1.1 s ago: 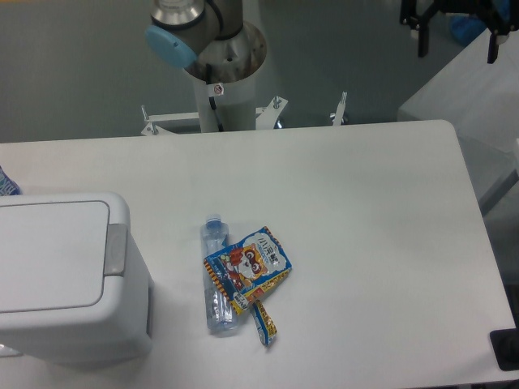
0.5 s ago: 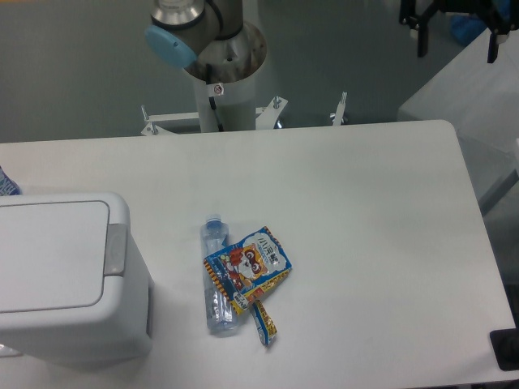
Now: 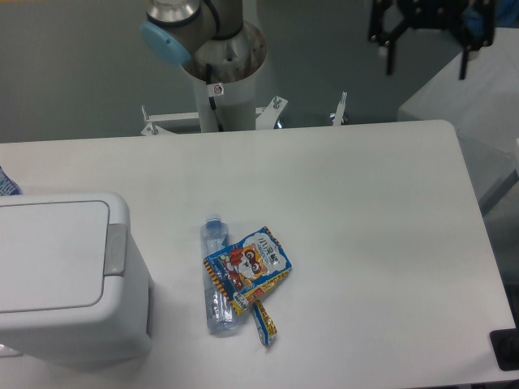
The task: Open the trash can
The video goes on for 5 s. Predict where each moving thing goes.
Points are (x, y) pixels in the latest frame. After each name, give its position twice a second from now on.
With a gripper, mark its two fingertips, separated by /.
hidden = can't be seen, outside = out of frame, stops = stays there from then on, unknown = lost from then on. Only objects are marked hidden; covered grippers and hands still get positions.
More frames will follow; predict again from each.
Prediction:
gripper: (471, 70)/(402, 68) (395, 113)/(326, 115) (330, 159)/(262, 159) (275, 213)/(211, 220) (234, 232)/(171, 240) (208, 241)/(144, 249) (196, 242)/(132, 249) (191, 243)/(128, 251) (188, 244)/(125, 252) (188, 245)/(126, 254) (187, 244)/(120, 252)

